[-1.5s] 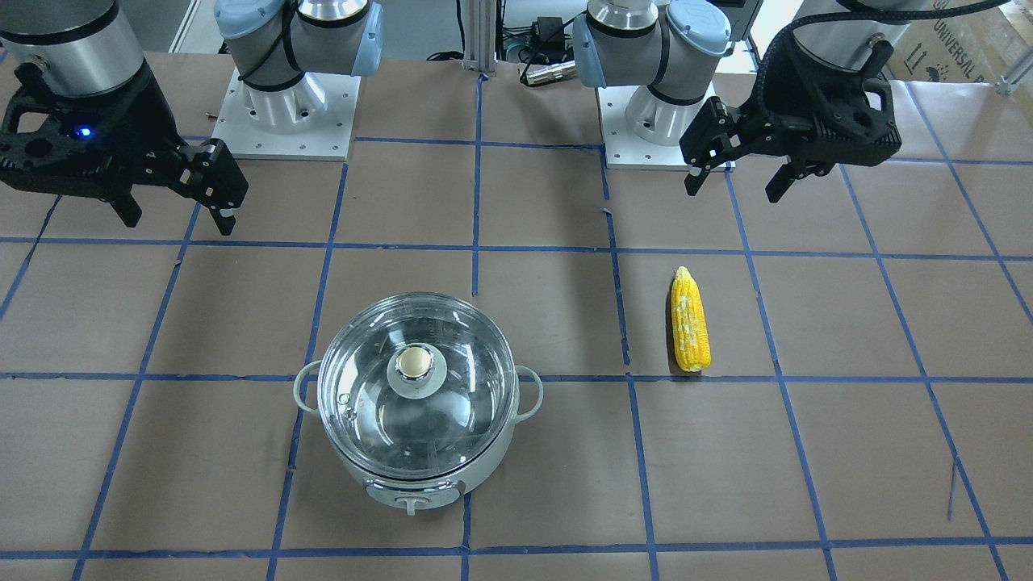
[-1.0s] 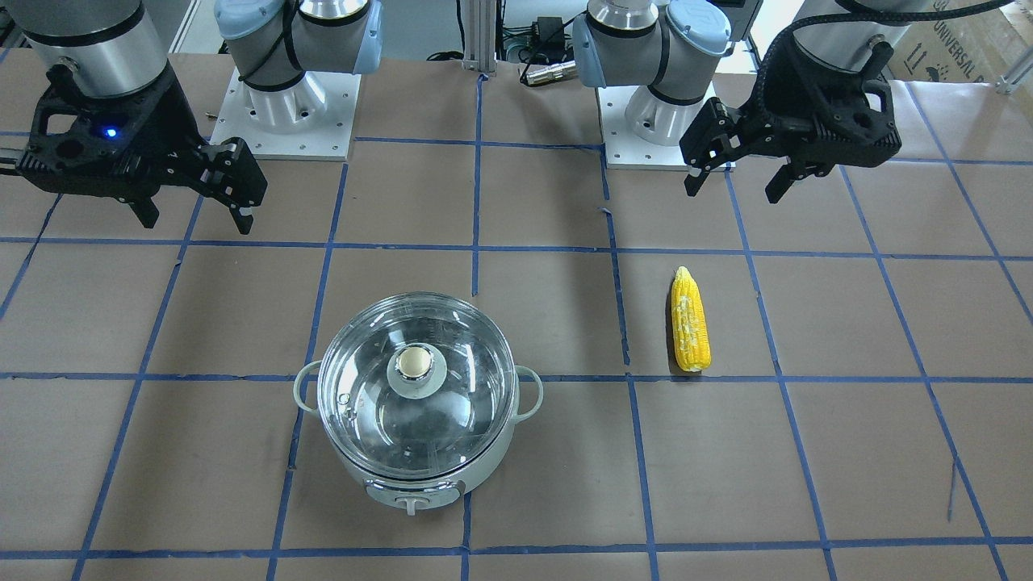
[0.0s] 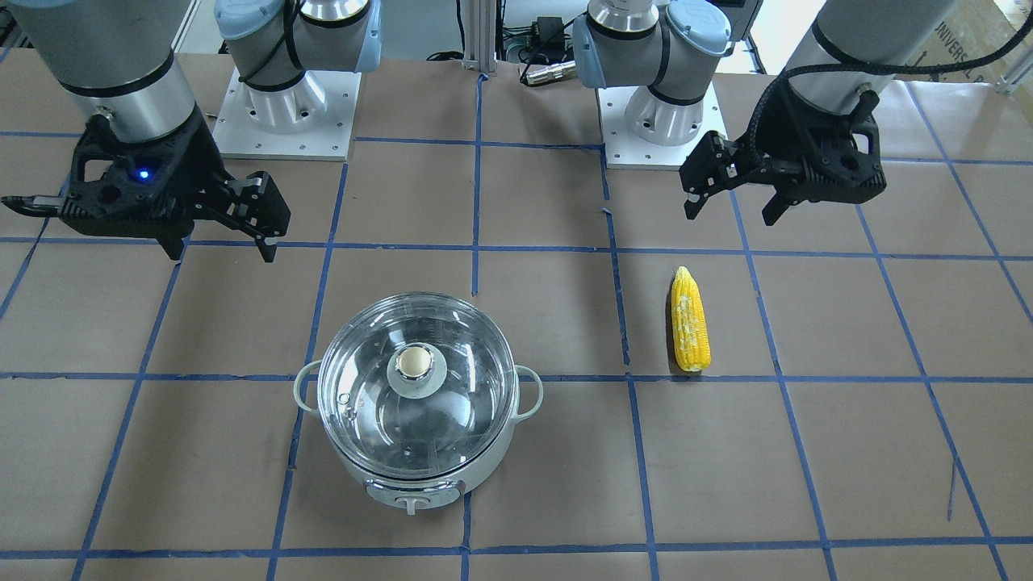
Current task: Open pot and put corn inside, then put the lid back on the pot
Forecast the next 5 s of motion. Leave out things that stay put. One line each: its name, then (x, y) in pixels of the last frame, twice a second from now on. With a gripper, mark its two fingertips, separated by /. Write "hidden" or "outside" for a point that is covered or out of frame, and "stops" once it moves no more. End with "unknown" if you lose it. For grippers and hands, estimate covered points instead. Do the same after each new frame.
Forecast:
yellow corn cob: (689, 321) (689, 321) (689, 321) (689, 321) (689, 321) (689, 321) (687, 321) (685, 321) (693, 318) (708, 310) (728, 298)
robot's left gripper: (762, 220)/(690, 215) (730, 273)/(666, 268) (727, 297)/(668, 287) (737, 313)/(681, 301) (733, 328)/(678, 316) (725, 333)/(672, 321) (722, 332)/(669, 321) (699, 335)/(675, 330) (698, 334)/(688, 332) (712, 318)/(705, 317) (736, 309)/(729, 309)
robot's right gripper: (270, 258)/(184, 254) (338, 308)/(257, 311) (398, 356)/(318, 365) (436, 378)/(360, 389) (445, 382)/(370, 390) (441, 386)/(367, 387) (443, 377)/(370, 377) (436, 377)/(377, 376) (429, 371)/(381, 370) (426, 370)/(386, 369) (423, 357)/(381, 356)

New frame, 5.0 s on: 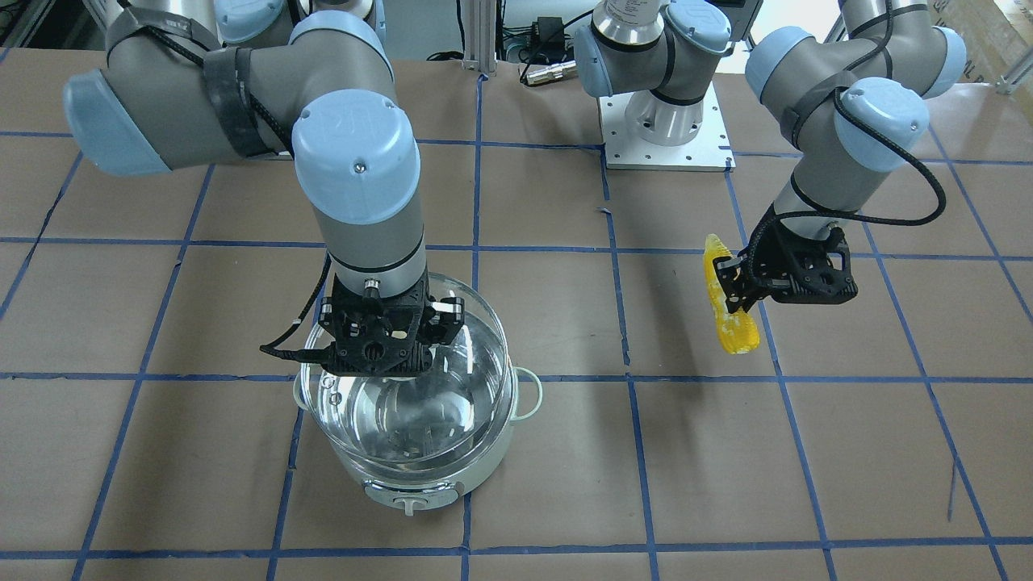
glass pot lid: (405, 368) (362, 325) (319, 283) (284, 252) (271, 252) (280, 268) (301, 294) (347, 336) (415, 392) stops
yellow corn cob: (730, 297) (643, 310) (556, 323) (482, 345) (442, 391) (422, 410) (412, 412) stops
robot's left gripper: (737, 309)/(730, 309) (706, 300)/(698, 301) (590, 315)/(583, 319) (504, 347)/(496, 352) (488, 335)/(453, 363) (531, 335)/(467, 363) (651, 343)/(579, 342) (731, 275)/(661, 266) (747, 215)/(674, 204) (749, 207)/(675, 194) (756, 207)/(681, 195)
robot's right gripper: (422, 354)/(380, 353) (378, 306)/(329, 304) (302, 242)/(247, 238) (306, 224)/(255, 222) (291, 226)/(241, 223) (289, 223)/(239, 220) (307, 245)/(257, 243) (389, 330)/(343, 330) (434, 383)/(392, 384) stops

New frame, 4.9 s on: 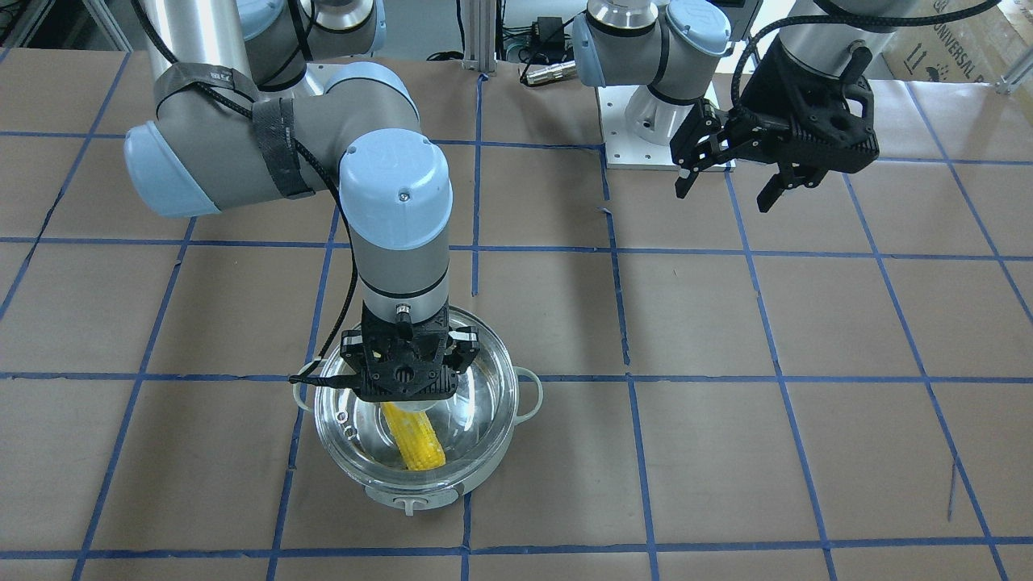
robot's right gripper: (434, 386)/(393, 386) (434, 380)/(394, 381) (434, 376)/(394, 376) (441, 375)/(387, 375) (438, 371)/(361, 370) (327, 320)/(241, 308) (227, 232)/(141, 211) (212, 191)/(130, 167) (238, 195)/(154, 183) (247, 200)/(165, 190) (252, 203)/(171, 193)

